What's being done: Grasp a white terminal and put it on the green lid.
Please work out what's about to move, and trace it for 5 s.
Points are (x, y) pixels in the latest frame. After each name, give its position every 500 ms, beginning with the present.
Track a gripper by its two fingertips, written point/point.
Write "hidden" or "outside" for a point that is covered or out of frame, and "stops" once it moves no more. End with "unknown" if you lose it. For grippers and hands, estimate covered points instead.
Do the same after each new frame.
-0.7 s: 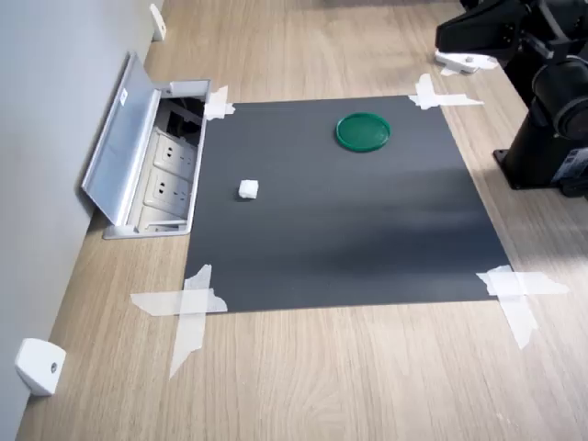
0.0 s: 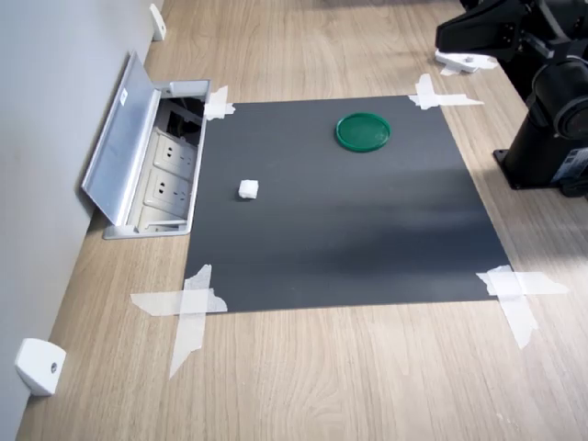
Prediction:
black robot gripper: (438, 36)/(440, 44) (409, 37)/(412, 46) (380, 37)/(384, 47) (337, 35)/(343, 45) (285, 40)/(293, 49) (253, 57)/(264, 69) (230, 69)/(249, 90) (229, 87)/(244, 110) (234, 116)/(248, 141) (242, 151)/(257, 178) (246, 167)/(261, 192)

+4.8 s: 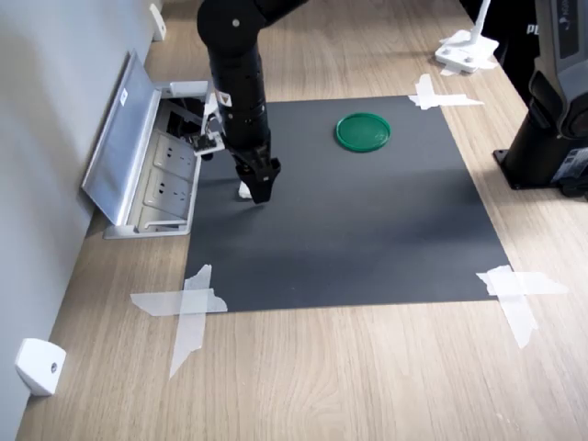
white terminal block: (248, 189) (246, 170) (243, 150) (329, 90) (375, 81) (373, 103) (368, 116) (367, 120) stops
black robot gripper: (247, 173)/(262, 200) (243, 158)/(258, 179) (240, 143)/(255, 159) (322, 85)/(341, 98) (367, 77)/(385, 89) (367, 99)/(383, 111) (359, 100)/(379, 115) (353, 86)/(379, 107) (343, 26)/(361, 51) outside outside

